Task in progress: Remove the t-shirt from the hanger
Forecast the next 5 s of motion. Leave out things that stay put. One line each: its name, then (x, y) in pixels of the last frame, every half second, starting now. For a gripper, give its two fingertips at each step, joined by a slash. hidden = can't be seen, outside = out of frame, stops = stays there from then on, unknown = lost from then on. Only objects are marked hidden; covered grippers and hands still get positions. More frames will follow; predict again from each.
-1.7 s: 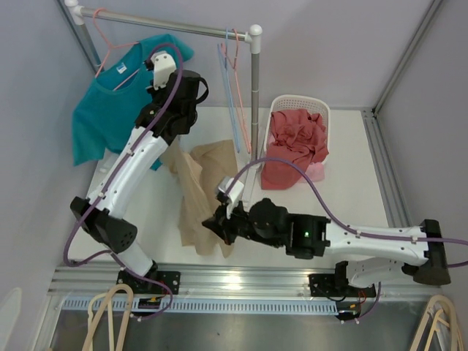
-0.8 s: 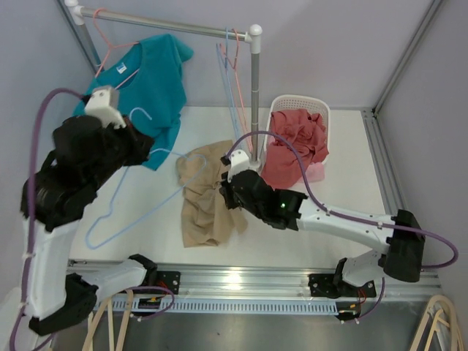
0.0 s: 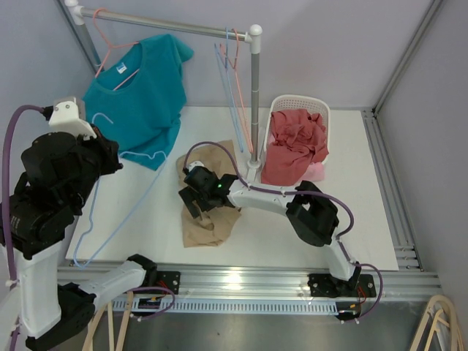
tan t-shirt: (208, 192) (208, 193) (218, 208) (261, 185) (295, 123) (299, 112) (295, 125) stops
blue wire hanger: (117, 191) (125, 174) (131, 160) (134, 146) (141, 130) (150, 115) (157, 100) (168, 89) (183, 83) (191, 80) (191, 73)
robot's left gripper: (116, 142)/(116, 142) (122, 128)/(122, 128) (125, 117)/(125, 117) (124, 107)/(124, 107) (133, 87)/(133, 87) (144, 71)/(144, 71) (156, 63)/(156, 63) (166, 48)/(166, 48) (192, 48)/(192, 48) (200, 46)/(200, 46) (187, 42)/(187, 42)
robot's right gripper: (195, 211)/(215, 199) (201, 216)/(218, 205) (221, 222)/(222, 221) (274, 164)/(275, 163) (303, 103)/(304, 103) (308, 90)/(308, 90) (295, 140)/(295, 141) (293, 136)/(307, 139) (301, 120)/(317, 123) (310, 100)/(328, 103) (309, 99)/(328, 103)

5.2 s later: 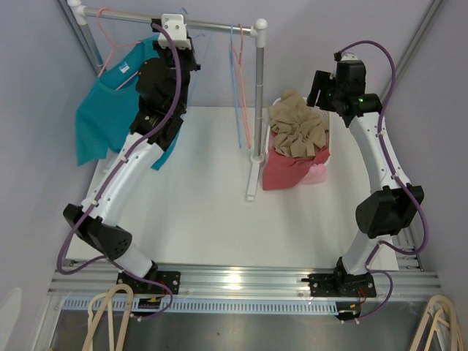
teal t-shirt: (137, 105) (136, 105) (137, 105) (137, 105) (137, 105) (137, 105) (137, 105) (137, 105) (139, 105) (140, 104) (142, 92)
blue wire hanger: (191, 69) (205, 66) (216, 74) (223, 79) (212, 77) (220, 77) stops
pink wire hanger: (124, 61) (124, 59) (125, 61) (125, 61) (125, 61) (125, 61) (125, 61) (125, 61) (125, 61) (124, 59) (124, 44)
robot's left gripper: (187, 32)/(187, 32) (206, 25)/(206, 25) (218, 36)/(218, 36) (218, 38)/(225, 39) (199, 38)/(227, 47) (121, 45)/(153, 51) (84, 60)/(114, 60) (89, 37)/(116, 37) (109, 41)/(119, 41) (118, 39)/(118, 39) (114, 17)/(114, 17)
robot's right gripper: (309, 99)/(328, 103) (309, 100)/(327, 103) (307, 104)/(325, 107) (305, 107)/(323, 110) (303, 110)/(321, 113) (299, 111)/(317, 114) (299, 95)/(317, 98) (297, 91)/(315, 94) (298, 87)/(317, 91) (298, 88)/(317, 91) (297, 95)/(315, 98)

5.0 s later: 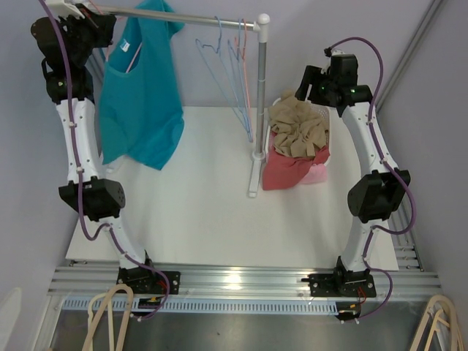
teal t-shirt: (142, 92) (145, 112) (152, 128) (159, 142) (167, 170) (173, 183) (175, 186) (183, 200) (182, 199) (180, 197) (186, 189)
pink wire hanger: (124, 44) (127, 62) (133, 81) (134, 93) (137, 111) hidden hidden (163, 131) (167, 127) (164, 130) (142, 167)
robot's left gripper: (114, 17)/(114, 17) (117, 34)/(117, 34) (126, 59)/(126, 59) (121, 67)/(121, 67) (124, 98)/(124, 98) (134, 117)/(134, 117) (138, 120)/(138, 120) (149, 116)/(149, 116) (149, 105)/(149, 105) (152, 108)/(152, 108) (140, 135)/(140, 135)
robot's right gripper: (297, 95)/(315, 98) (299, 99)/(318, 103) (304, 102)/(323, 105) (286, 118)/(307, 111) (219, 195)/(230, 177) (187, 222)/(195, 202) (179, 203)/(179, 203) (205, 237)/(205, 237) (189, 251)/(189, 251) (178, 240)/(178, 240) (207, 204)/(207, 204)

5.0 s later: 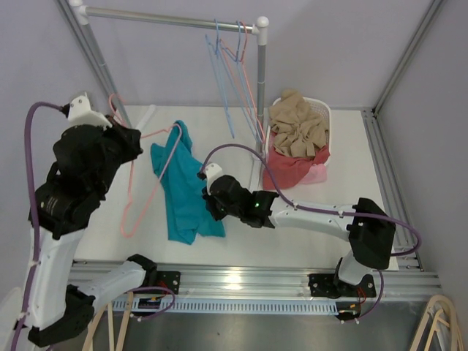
teal t-shirt: (186, 189) (186, 186) (186, 186) (187, 186) (198, 203) (236, 223) (301, 155) (304, 115) (292, 142) (292, 143) (301, 143)
pink wire hanger: (143, 165) (116, 199) (99, 183) (102, 158) (104, 147) (116, 131) (123, 111) (128, 97) (146, 79) (151, 70) (166, 64)
robot's left gripper: (139, 131)/(139, 131) (103, 159)/(103, 159) (80, 148)/(80, 148) (87, 126)/(87, 126) (93, 113)/(93, 113) (108, 99)/(108, 99) (116, 75)/(116, 75) (119, 65)/(119, 65) (140, 45)/(140, 45) (143, 30)/(143, 30) (164, 28)/(164, 28)
robot's right gripper: (207, 207)/(207, 207) (184, 180)/(185, 179) (179, 200)/(197, 187) (184, 208)/(199, 195) (202, 212)/(202, 212) (242, 197)/(242, 197) (294, 102)/(295, 102) (322, 51)/(322, 51) (290, 135)/(291, 135) (291, 135)/(292, 135) (303, 130)/(315, 132)

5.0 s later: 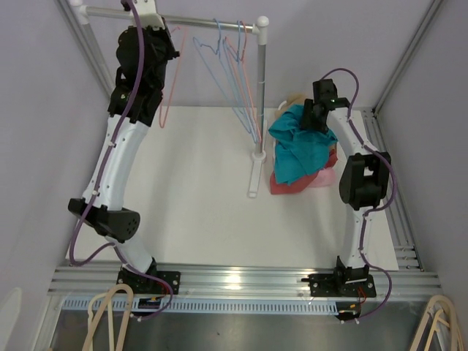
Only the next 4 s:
blue wire hanger: (222, 76) (221, 76) (221, 75) (222, 75) (218, 77) (217, 77) (217, 77) (213, 74) (209, 72)
pink wire hanger: (167, 64) (182, 62) (188, 60) (193, 63) (197, 69) (193, 69) (190, 69) stops
robot's left gripper: (166, 29)/(166, 29) (183, 28)/(183, 28) (191, 28)/(191, 28) (194, 36)/(195, 36) (192, 39)/(197, 39) (172, 33)/(179, 33) (148, 76)/(181, 77) (128, 137)/(158, 142) (150, 169)/(176, 171)
robot's right gripper: (304, 129)/(316, 131) (311, 107)/(329, 110) (314, 105)/(331, 108) (305, 95)/(323, 98) (301, 98)/(319, 100) (299, 104)/(316, 106) (300, 109)/(326, 110) (304, 146)/(328, 146) (299, 168)/(322, 169)

